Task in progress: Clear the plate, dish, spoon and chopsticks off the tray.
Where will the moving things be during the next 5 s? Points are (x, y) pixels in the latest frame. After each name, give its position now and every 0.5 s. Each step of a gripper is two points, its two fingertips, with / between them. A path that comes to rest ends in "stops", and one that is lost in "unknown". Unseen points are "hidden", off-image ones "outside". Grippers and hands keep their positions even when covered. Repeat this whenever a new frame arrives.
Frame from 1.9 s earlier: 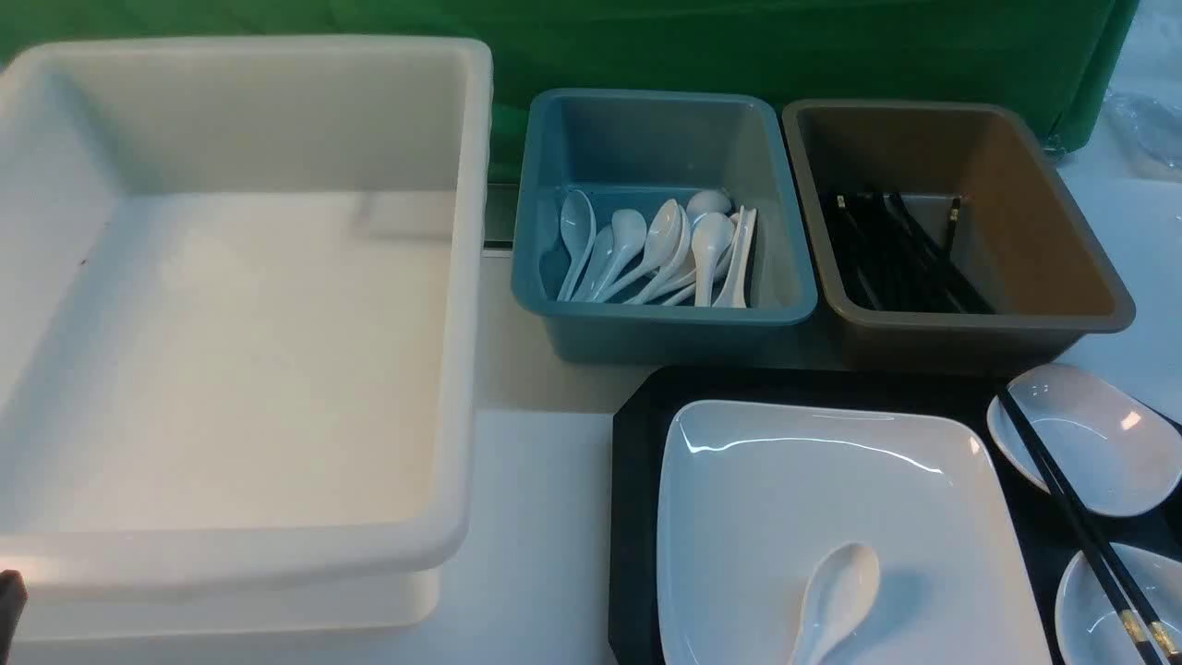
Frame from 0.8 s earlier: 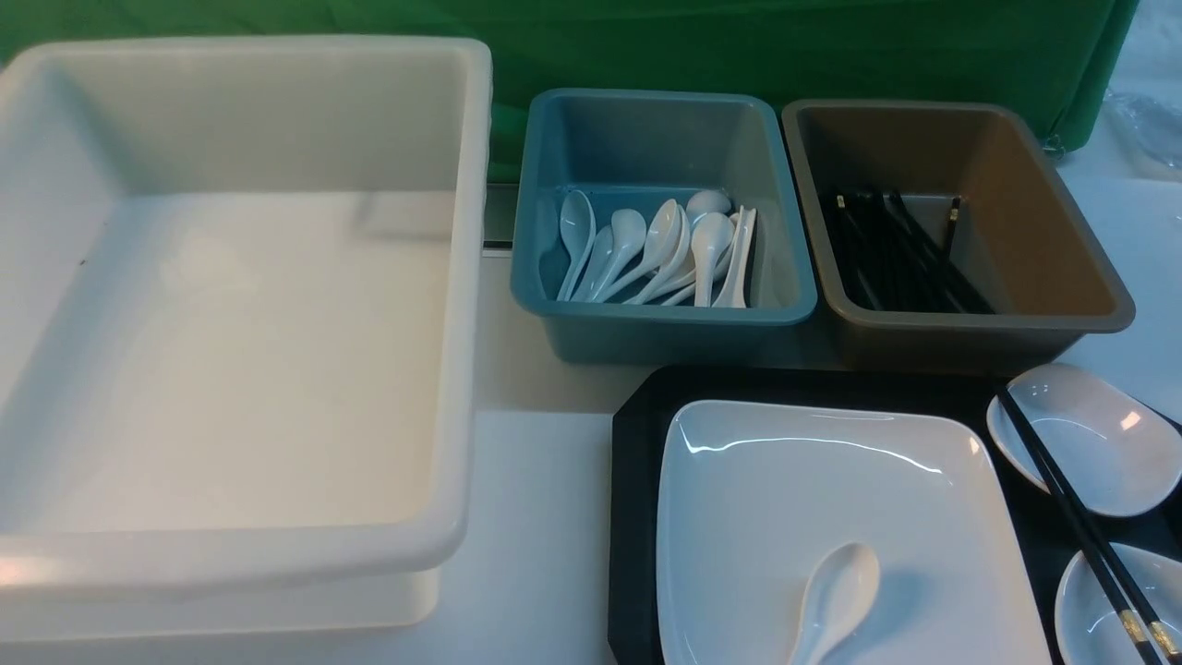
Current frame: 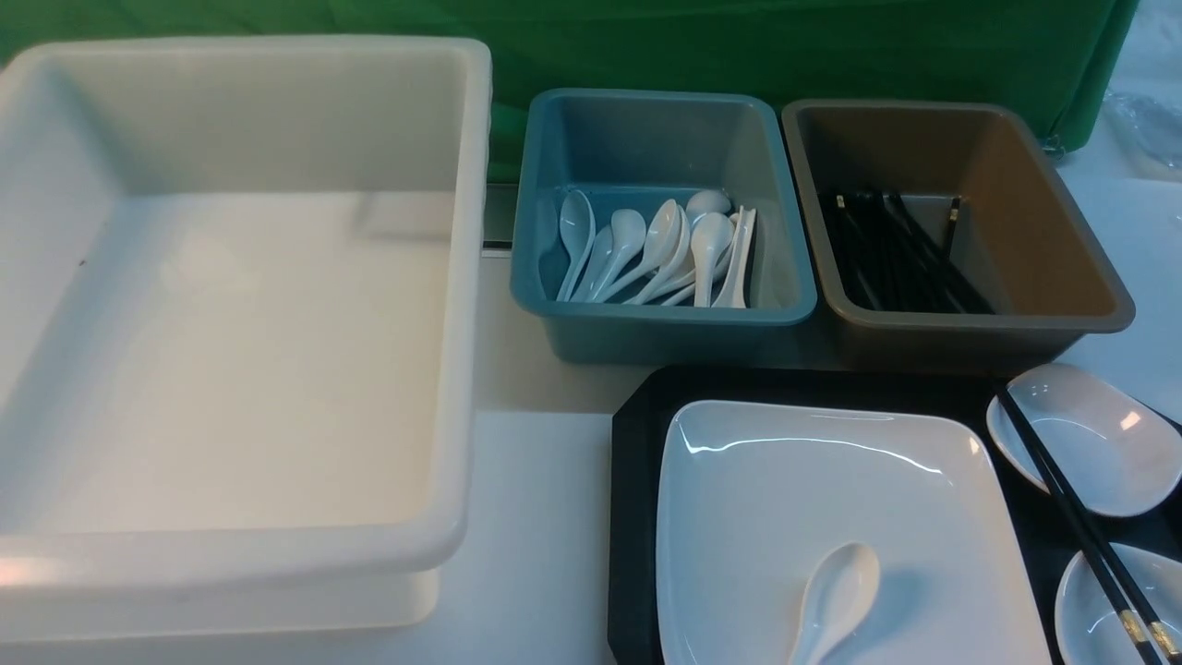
pair of black chopsticks: (1086, 532) (1086, 532) (1086, 532) (1086, 532) (1086, 532) (1089, 533) (1093, 535) (1111, 515) (1125, 412) (1086, 170) (1003, 126)
robot's left gripper: outside outside (153, 405)/(156, 405) (162, 421)/(165, 421) (166, 437)/(169, 438) (165, 438)/(168, 438) (165, 438)/(168, 438) (165, 436)/(168, 437) (163, 425)/(166, 425) (161, 415)/(164, 415) (345, 267)/(345, 267)
robot's right gripper: outside outside outside (1167, 433)/(1174, 434) (1046, 412)/(1095, 411) (1027, 448)/(1074, 447) (1041, 452)/(1057, 452) (1081, 433)/(1090, 433) (1094, 377)/(1104, 377) (1082, 76)/(1091, 77) (1022, 44)/(1029, 46)

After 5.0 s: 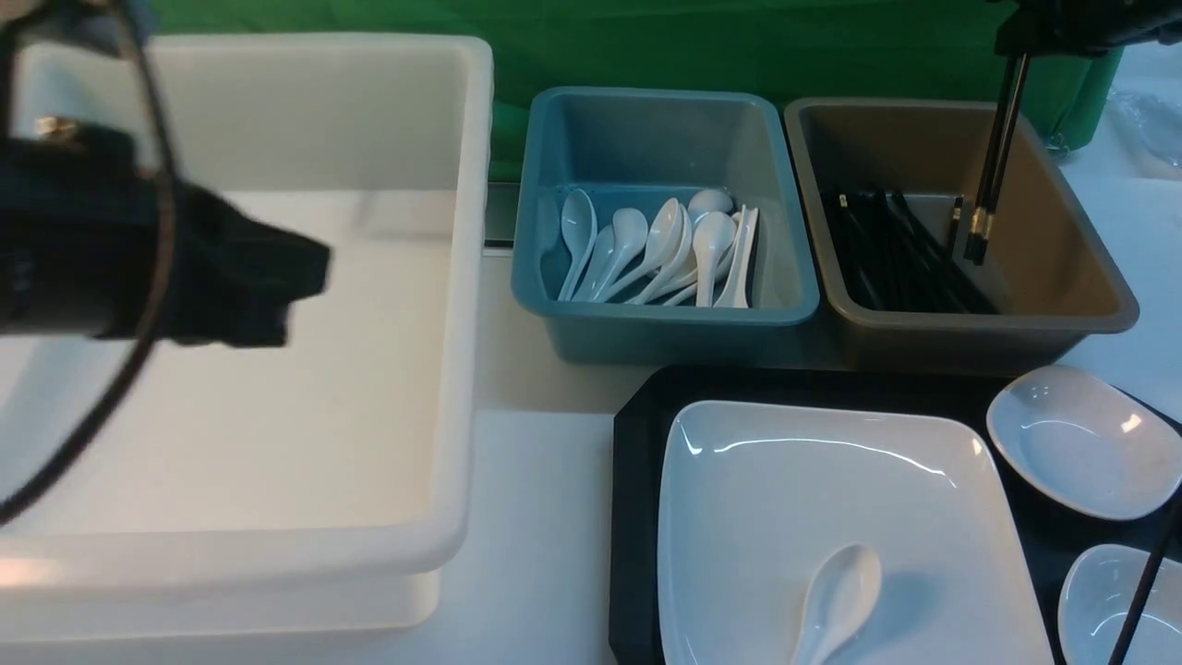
pair of black chopsticks: (1003, 126) (977, 170) (949, 231) (938, 255) stops
white soup spoon: (831, 613) (831, 613) (831, 613) (831, 613) hidden hidden hidden hidden (809, 175) (681, 263) (656, 284)
robot's left gripper: (345, 267)/(345, 267) (669, 318)/(670, 318) (718, 279)/(720, 280) (756, 442)/(757, 444) (784, 663)/outside (773, 656)/outside outside (860, 621)/(864, 625) (729, 180)/(733, 181) (624, 184)/(651, 192) (621, 33)/(626, 34)
robot's right gripper: (1022, 44)/(1029, 46) (986, 118)/(994, 119) (961, 177)/(1011, 186) (1168, 81)/(1173, 81) outside outside outside outside outside outside outside

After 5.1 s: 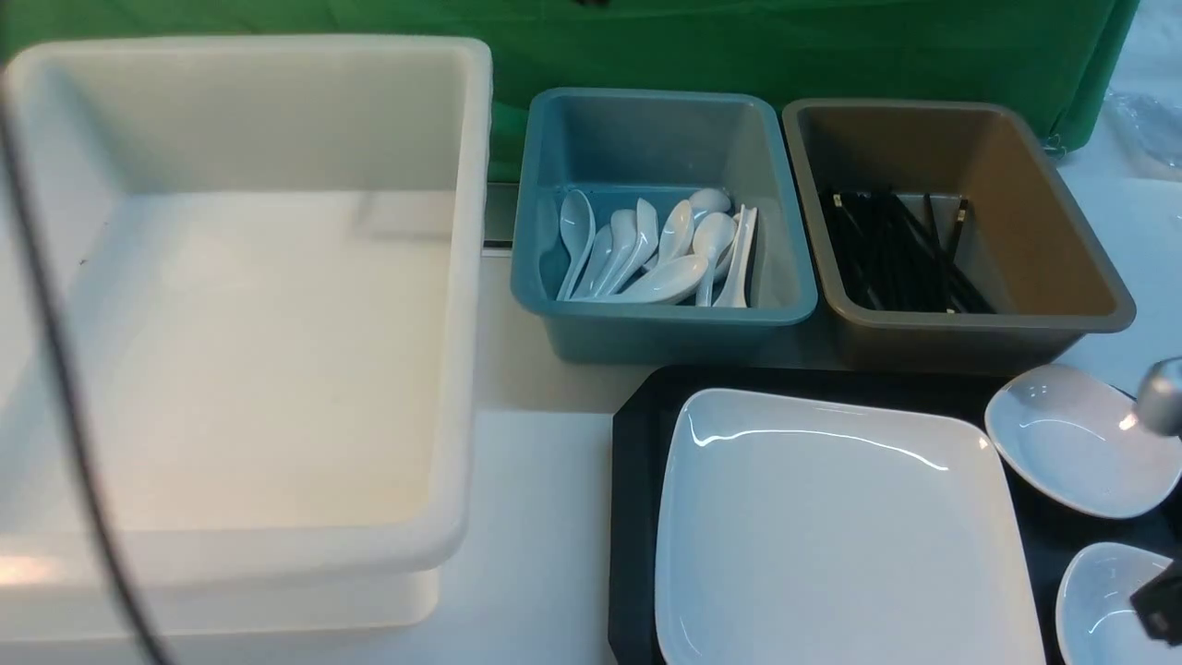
small white dish: (1140, 619) (1140, 619) (1136, 619) (1164, 606) (1090, 273) (465, 148) (290, 338) (336, 408) (321, 432) stops
robot's left gripper: outside (354, 134)/(356, 135) (303, 266)/(305, 267) (299, 252)/(301, 253) (171, 195)/(174, 196) outside outside outside outside outside (7, 326)/(10, 327)
robot's right gripper: (1150, 592)/(1169, 585) outside/(1161, 634) outside (1141, 626)/(1150, 621) (1072, 251)/(1082, 246) (427, 153)/(436, 147) (259, 335)/(267, 328) (281, 428)/(301, 406) (334, 393)/(360, 365) (1046, 106)/(1050, 104) (1114, 469)/(1175, 447)

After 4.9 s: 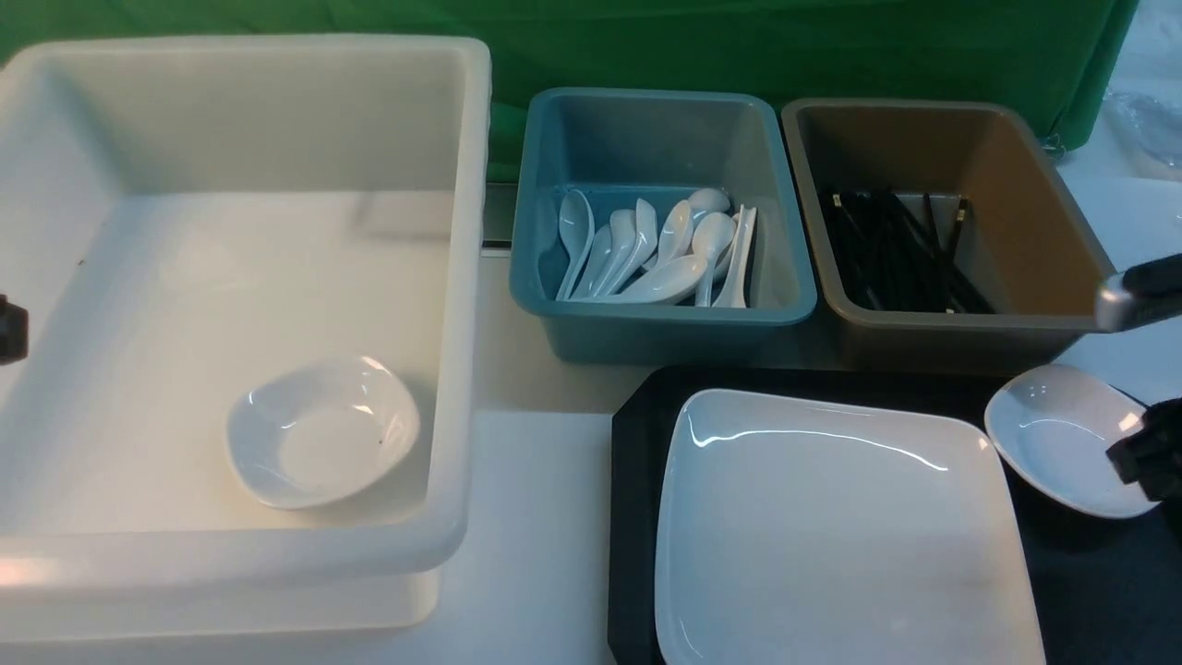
small white dish: (1084, 440) (1084, 440) (1084, 440) (1086, 441) (1117, 447) (1018, 346) (885, 218) (674, 203) (346, 360) (292, 401) (305, 413)
robot's left gripper: (7, 327)/(10, 327) (20, 324)/(23, 324) (372, 327)/(374, 328) (629, 420)/(631, 422) (677, 416)/(679, 417) (650, 408)/(652, 409) (565, 315)/(567, 316) (58, 125)/(61, 126) outside outside outside
robot's right gripper: (1147, 471)/outside (1048, 517)/(1104, 487) (1047, 502)/(1101, 469) (1047, 516)/(1101, 483) (1053, 497)/(1073, 484) (1120, 450)/(1128, 446) (1107, 264)/(1117, 261) (493, 123)/(501, 115) (229, 369)/(236, 360) (262, 428)/(285, 391) (472, 216)/(491, 189)

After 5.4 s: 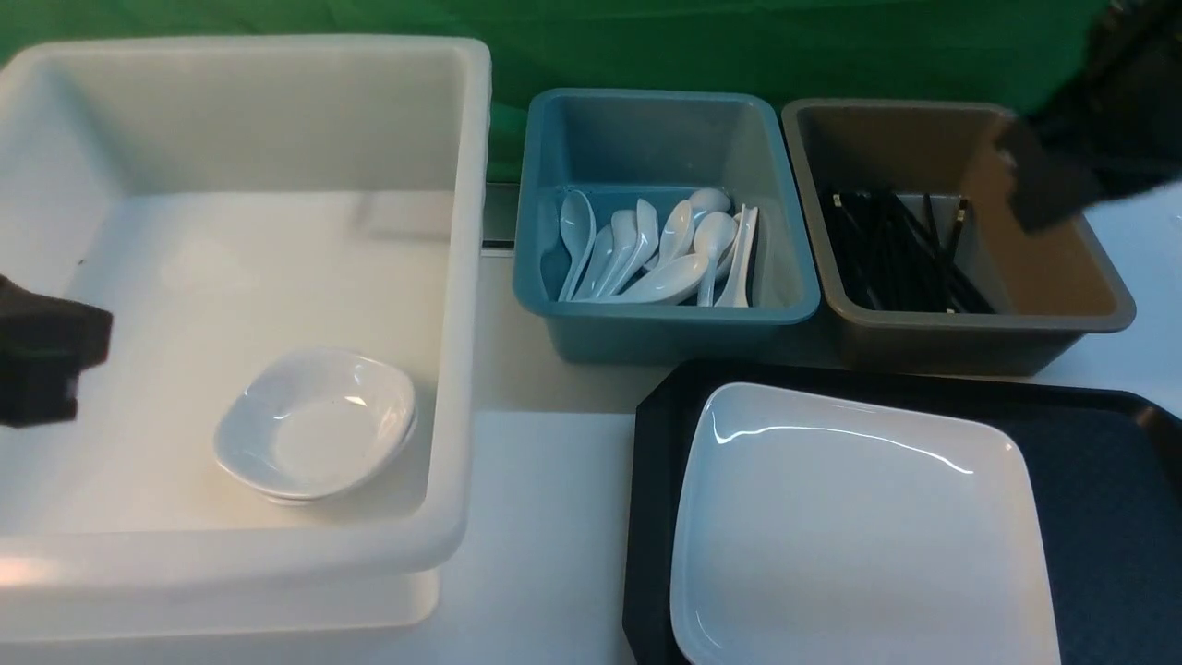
large white square plate: (863, 545) (863, 545) (863, 545) (863, 545) (863, 545) (863, 545) (863, 545) (857, 546) (877, 538) (922, 514) (973, 459)
robot's left gripper: (96, 331)/(99, 332) (160, 350)/(163, 351) (371, 388)/(374, 389) (511, 476)/(513, 478) (489, 467)/(491, 469) (463, 506)/(465, 508) (440, 491)/(443, 493) (446, 477)/(448, 479) (447, 474)/(449, 476) (439, 457)/(441, 459) (305, 391)/(308, 392)
robot's right gripper: (1046, 216)/(1049, 215) outside outside outside (1028, 520)/(1104, 541) (1013, 432)/(1084, 444) (989, 470)/(1055, 480) (970, 472)/(1019, 481) (992, 463)/(1014, 465) (1080, 365)/(1088, 365) (1149, 300)/(1157, 299)

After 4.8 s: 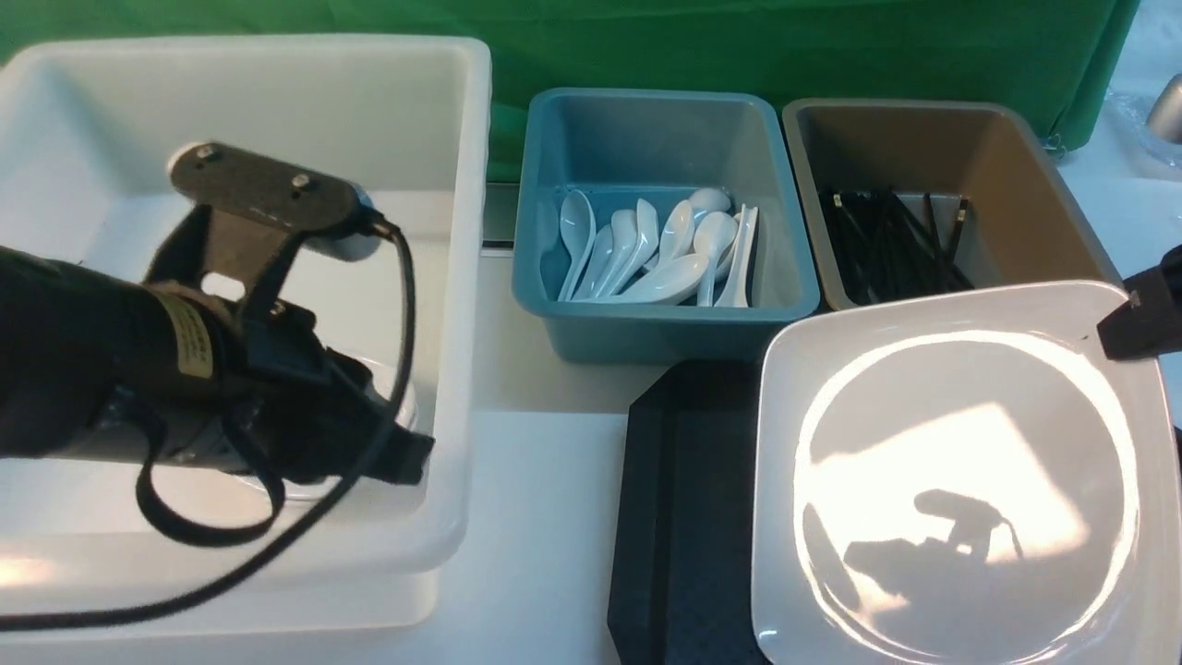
small white dish: (321, 432) (321, 432) (321, 432) (321, 432) (321, 432) (321, 432) (322, 433) (320, 436) (281, 462) (272, 467) (272, 467)
small white dish: (316, 423) (316, 423) (316, 423) (316, 423) (316, 423) (316, 423) (316, 424) (314, 429) (276, 456) (266, 464) (266, 464)
large white square plate: (964, 484) (949, 327) (735, 128) (418, 53) (281, 92) (284, 154) (299, 181) (305, 192) (295, 251) (260, 286) (260, 286)
robot's left gripper: (379, 422)/(382, 423) (198, 362)/(201, 362) (157, 331)/(160, 331) outside outside outside outside outside outside (6, 332)/(10, 331) (242, 330)/(245, 330)
robot's right gripper: (1125, 329)/(1132, 328) (1178, 172)/outside outside outside outside (443, 14)/(450, 13) (443, 52)/(450, 50) (440, 57)/(448, 54) (429, 49)/(467, 37) (464, 21)/(469, 19) outside

